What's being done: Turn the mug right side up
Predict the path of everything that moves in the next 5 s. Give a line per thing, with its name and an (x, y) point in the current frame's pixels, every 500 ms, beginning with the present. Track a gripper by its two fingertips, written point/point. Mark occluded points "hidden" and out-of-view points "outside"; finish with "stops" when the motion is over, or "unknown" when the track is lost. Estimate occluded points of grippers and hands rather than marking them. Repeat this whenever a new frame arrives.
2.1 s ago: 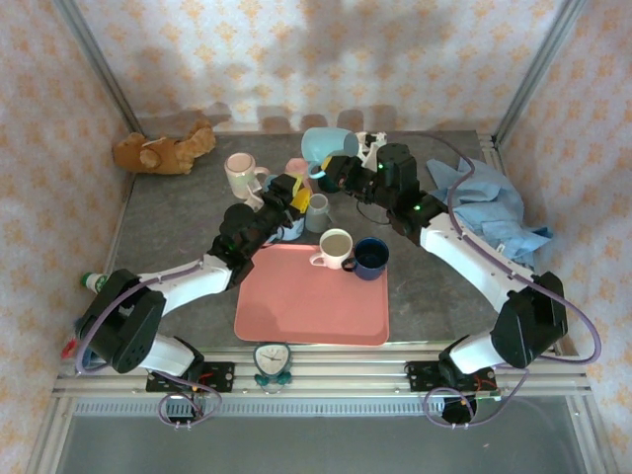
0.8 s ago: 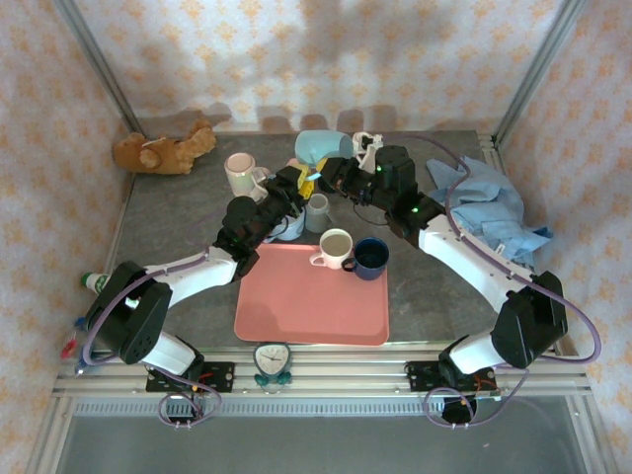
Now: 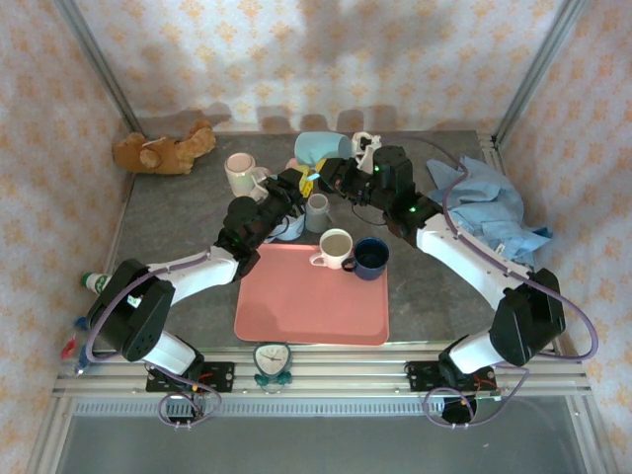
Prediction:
light blue mug: (322, 150) (324, 154) (311, 158) (304, 187) (298, 216) (292, 239) (295, 240) (301, 244) stops
robot's left gripper: (310, 172)/(308, 169) (310, 173)/(309, 170) (292, 171)/(292, 169) (279, 195)/(281, 195) (270, 221)/(273, 222) (278, 243)/(280, 244) (282, 243)/(285, 245) (288, 247)/(290, 249) (291, 249)/(294, 251) (290, 246)/(298, 251) (286, 244)/(298, 253)
robot's right gripper: (317, 168)/(319, 170) (312, 168)/(323, 177) (332, 181)/(346, 188) (361, 181)/(378, 187) (363, 181)/(380, 186) (360, 195)/(378, 195) (364, 212)/(381, 210) stops

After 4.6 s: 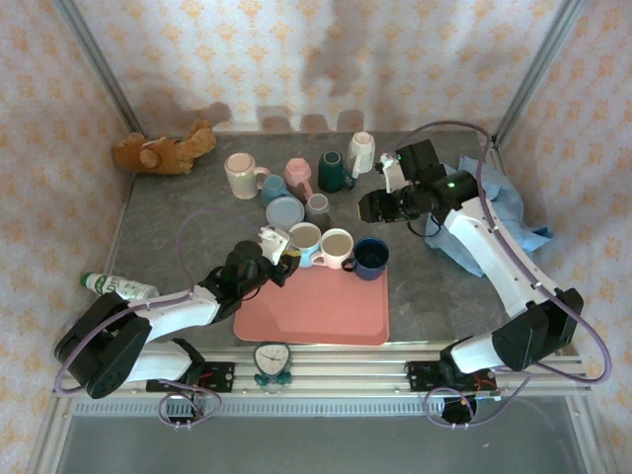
dark green mug: (334, 173) (334, 173) (334, 173) (334, 173) (334, 173) (333, 173) (331, 172) (331, 172) (328, 172) (333, 162) (337, 137)
robot's left gripper: (290, 246)/(299, 252) (284, 243)/(297, 253) (263, 235)/(282, 243) (264, 220)/(287, 230) (275, 216)/(296, 226) (274, 216)/(295, 226) (276, 218)/(296, 228) (276, 219)/(296, 228) (277, 219)/(296, 228) (277, 212)/(296, 219) (271, 196)/(288, 195)
robot's right gripper: (363, 212)/(380, 210) (364, 211)/(382, 209) (370, 198)/(385, 193) (358, 179)/(370, 171) (345, 183)/(353, 172) (344, 181)/(349, 173) (343, 186)/(348, 178) (341, 179)/(344, 174) (339, 177)/(340, 176) (343, 175)/(344, 174) (351, 148)/(353, 147)

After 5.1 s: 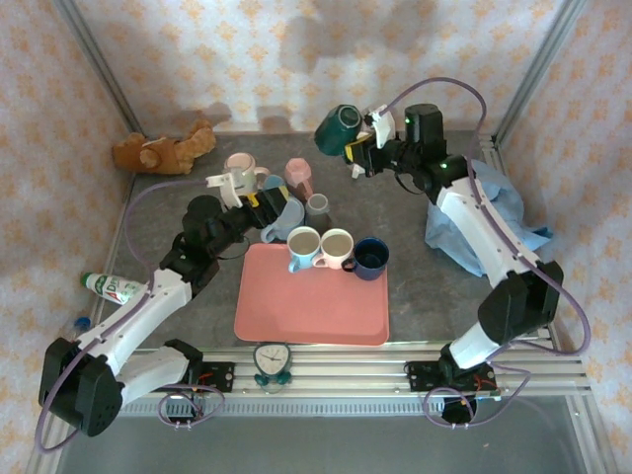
dark green mug: (338, 131) (326, 124) (317, 124) (313, 125) (311, 125) (312, 124) (315, 122) (319, 129) (318, 136) (308, 148) (292, 169)
robot's left gripper: (269, 192)/(285, 189) (270, 172)/(275, 163) (294, 173)/(293, 164) (299, 166)/(296, 157) (304, 158)/(300, 151) (306, 152)/(303, 147) (307, 150)/(305, 147) (309, 154)/(308, 152) (304, 158)/(304, 156) (292, 165)/(293, 163) (276, 186)/(278, 184)
robot's right gripper: (349, 147)/(351, 146) (331, 144)/(332, 143) (321, 145)/(323, 145) (319, 146)/(321, 146) (317, 147)/(318, 147) (316, 145)/(317, 145) (317, 142)/(318, 142) (314, 148)/(323, 149) (316, 166)/(329, 166) (333, 177)/(348, 176) (363, 174)/(377, 178)

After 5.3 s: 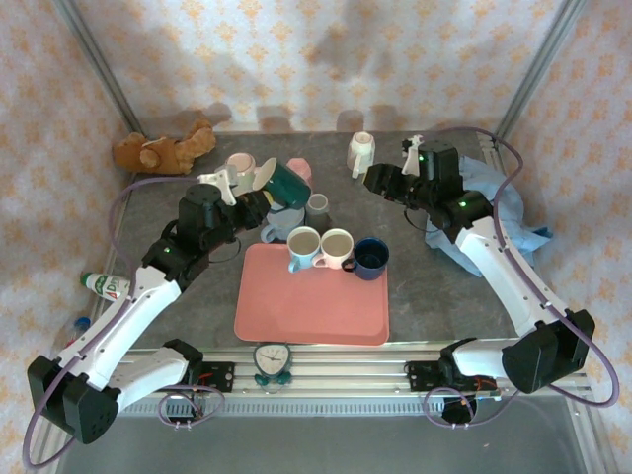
dark green mug: (281, 185) (261, 202) (259, 219) (259, 238) (262, 243) (266, 245) (269, 245) (271, 248) stops
robot's left gripper: (265, 197)/(267, 196) (247, 212)/(251, 211) (246, 228)/(250, 228) (247, 248)/(251, 248) (250, 252)/(253, 252) (255, 252)/(259, 253) (257, 253)/(264, 254) (254, 255)/(268, 257) (250, 255)/(265, 257) (245, 232)/(263, 232) (269, 212)/(287, 214)
robot's right gripper: (367, 176)/(382, 181) (366, 175)/(381, 180) (361, 188)/(375, 194) (360, 191)/(374, 196) (360, 191)/(374, 196) (358, 194)/(372, 200) (358, 198)/(372, 204) (358, 198)/(372, 204) (360, 199)/(374, 204) (364, 200)/(379, 205) (377, 175)/(388, 179)

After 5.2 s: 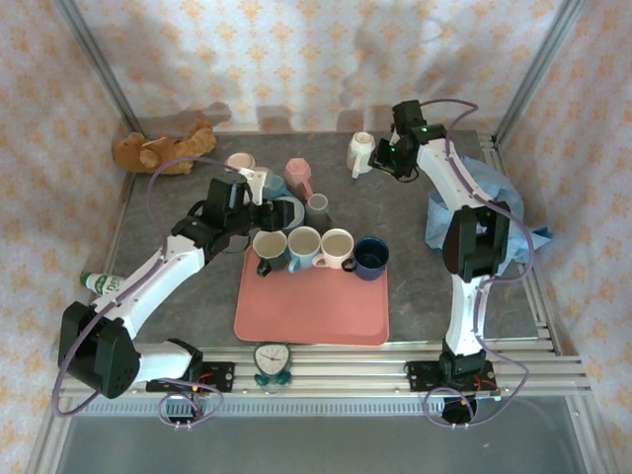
white faceted mug: (360, 154) (360, 154) (360, 154) (362, 154) (364, 154) (371, 164) (378, 176) (379, 178) (379, 177) (380, 178) (378, 168)
robot's right gripper: (373, 165)/(384, 170) (358, 162)/(368, 166) (357, 165)/(368, 169) (353, 163)/(363, 167) (359, 162)/(366, 164) (364, 164)/(367, 165) (374, 189)/(384, 190) (376, 194)/(387, 195) (376, 188)/(385, 189) (378, 187)/(383, 188) (381, 189)/(386, 189)

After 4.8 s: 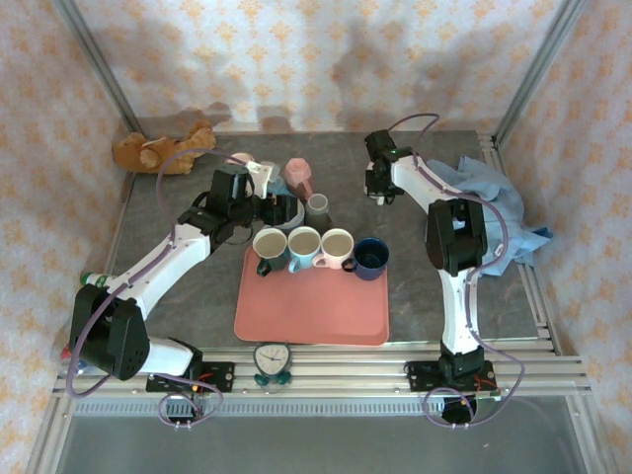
white faceted mug: (380, 179) (375, 156) (371, 136) (358, 130) (345, 126) (344, 126) (340, 131) (335, 137) (333, 140) (334, 140) (336, 144)
robot's left gripper: (282, 200)/(298, 203) (282, 204)/(297, 202) (281, 191)/(290, 182) (297, 176)/(300, 166) (312, 175)/(312, 167) (313, 173)/(312, 163) (314, 172)/(313, 162) (313, 169)/(312, 160) (315, 163)/(315, 156) (319, 161)/(319, 158) (319, 164)/(319, 162)
robot's right gripper: (380, 190)/(384, 190) (380, 172)/(384, 173) (369, 153)/(373, 154) (353, 149)/(355, 151) (340, 144)/(341, 146) (337, 147)/(338, 149) (334, 150)/(335, 152) (329, 157)/(330, 159) (327, 161)/(327, 163) (328, 159)/(329, 161) (326, 163)/(331, 170)

